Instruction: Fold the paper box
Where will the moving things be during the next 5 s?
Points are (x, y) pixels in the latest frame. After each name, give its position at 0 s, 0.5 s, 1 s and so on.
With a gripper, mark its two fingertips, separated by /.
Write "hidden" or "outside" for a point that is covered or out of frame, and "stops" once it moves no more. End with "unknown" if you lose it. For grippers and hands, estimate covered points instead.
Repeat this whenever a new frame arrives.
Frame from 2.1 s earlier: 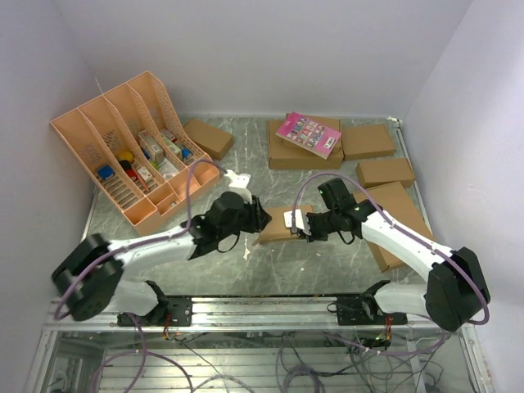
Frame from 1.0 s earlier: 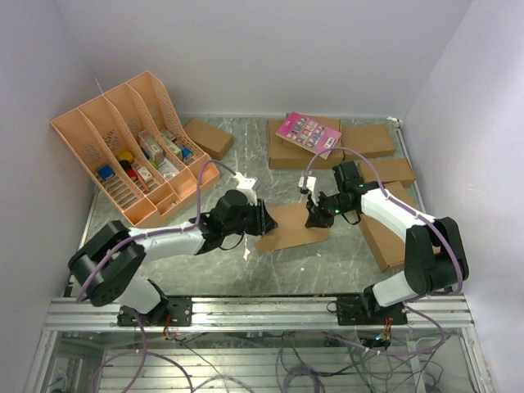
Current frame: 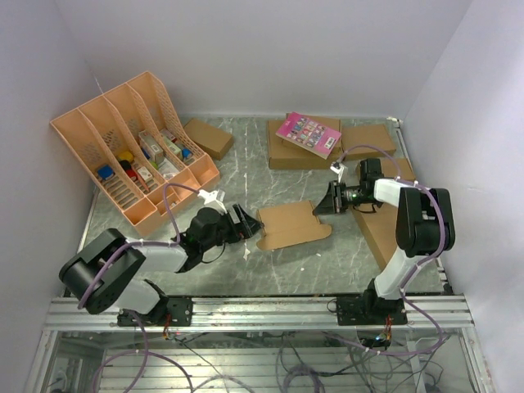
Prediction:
brown cardboard box with flaps: (291, 225) (292, 223) (294, 222) (294, 221) (294, 218) (293, 216) (293, 213) (293, 211) (293, 207) (292, 201) (282, 215)
robot's left gripper: (246, 228)/(262, 224) (252, 231)/(267, 225) (260, 224)/(271, 219) (263, 223)/(270, 217) (267, 221)/(273, 212) (267, 219)/(273, 207) (267, 219)/(271, 206) (266, 219)/(270, 205) (260, 220)/(264, 199) (238, 202)/(249, 190) (232, 209)/(247, 204)
robot's right gripper: (314, 212)/(315, 212) (316, 212)/(317, 212) (317, 212)/(318, 212) (318, 210)/(323, 208) (320, 208)/(324, 181) (301, 223)/(297, 191) (292, 238)/(287, 209) (290, 221)/(290, 206) (290, 217)/(291, 203) (293, 177)/(298, 165) (282, 206)/(284, 209)

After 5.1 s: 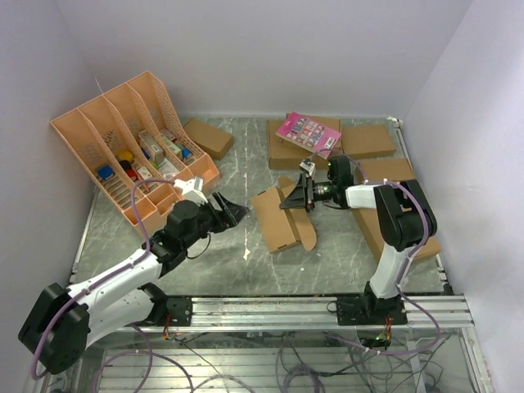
brown cardboard box with flaps: (280, 217) (278, 224) (278, 227) (278, 225) (276, 221) (269, 219) (269, 218) stops
robot's left gripper: (232, 213)/(246, 208) (240, 224)/(254, 219) (242, 227)/(259, 224) (242, 224)/(259, 222) (246, 213)/(261, 211) (248, 201)/(263, 203) (236, 189)/(256, 193) (233, 198)/(250, 201) (237, 213)/(252, 214) (239, 218)/(252, 220) (240, 222)/(253, 224)
robot's right gripper: (280, 207)/(282, 211) (271, 213)/(275, 220) (271, 209)/(279, 215) (290, 203)/(303, 192) (291, 221)/(291, 220) (278, 239)/(278, 236) (297, 258)/(291, 229) (302, 268)/(291, 240) (284, 261)/(280, 249) (280, 255)/(278, 249) (279, 250)/(279, 249)

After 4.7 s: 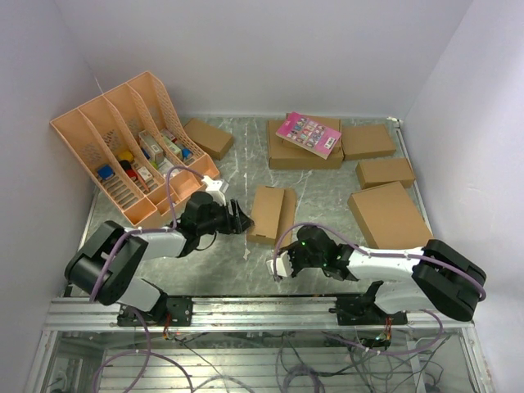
robot's left gripper: (239, 221)/(253, 222) (241, 222)/(253, 223) (242, 221)/(254, 222) (243, 220)/(255, 222) (243, 220)/(255, 221) (244, 219)/(256, 220) (245, 217)/(257, 219) (241, 217)/(255, 218) (238, 214)/(239, 214) (245, 245)/(245, 245) (250, 234)/(250, 234)
robot's right gripper: (280, 253)/(279, 250) (279, 247)/(279, 246) (283, 239)/(283, 238) (283, 239)/(283, 237) (285, 238)/(285, 237) (286, 237)/(286, 236) (282, 235)/(282, 234) (280, 238)/(282, 230) (284, 182)/(285, 177) (289, 176)/(290, 176) (285, 182)/(285, 181)

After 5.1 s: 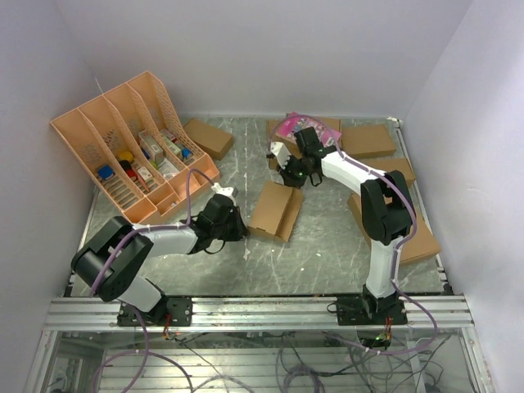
brown cardboard box with flaps: (274, 211) (269, 223) (265, 228) (266, 228) (268, 228) (274, 227) stops
robot's left gripper: (248, 232)/(248, 232) (236, 216)/(236, 216) (247, 202)/(247, 202) (234, 187)/(240, 189) (253, 234)/(253, 234) (258, 228)/(258, 228) (254, 223)/(255, 223) (244, 215)/(257, 221) (248, 215)/(263, 223) (260, 245)/(272, 265) (267, 250)/(276, 272)
robot's right gripper: (285, 186)/(285, 186) (296, 213)/(296, 212) (299, 245)/(299, 243) (295, 223)/(297, 205) (299, 203)/(300, 203) (295, 221)/(295, 221) (304, 219)/(306, 215) (301, 221)/(303, 213) (301, 220)/(302, 211) (297, 222)/(300, 213) (294, 224)/(298, 217)

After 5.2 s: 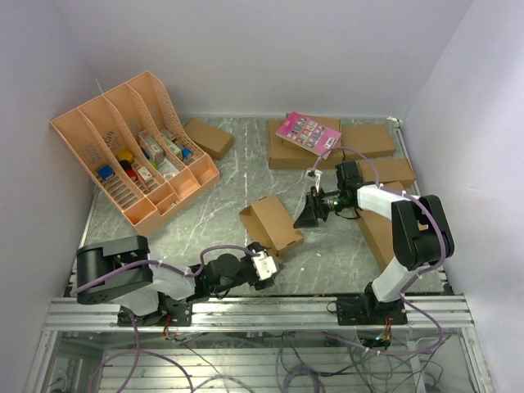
robot's left gripper: (272, 248)/(280, 270) (272, 255)/(277, 270) (274, 255)/(277, 263) (275, 258)/(277, 261) (275, 258)/(275, 258) (275, 257)/(275, 257) (273, 256)/(273, 256) (272, 256)/(272, 256) (272, 255)/(272, 255) (274, 252)/(274, 252) (272, 243)/(278, 251)

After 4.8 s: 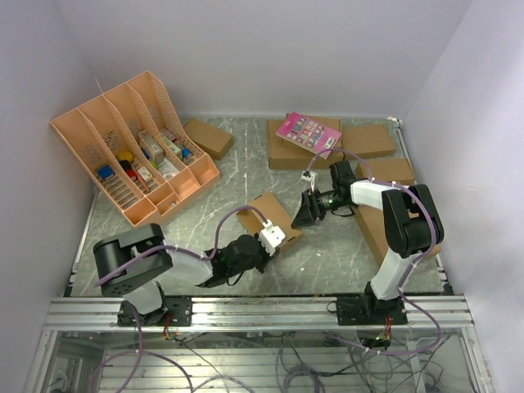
robot's left gripper: (278, 249)/(278, 249) (264, 235)/(276, 247) (227, 220)/(246, 217) (234, 227)/(249, 218) (242, 219)/(255, 210) (251, 212)/(253, 211) (240, 222)/(255, 214) (253, 241)/(268, 233) (265, 246)/(276, 238) (266, 247)/(274, 241) (270, 244)/(271, 243)

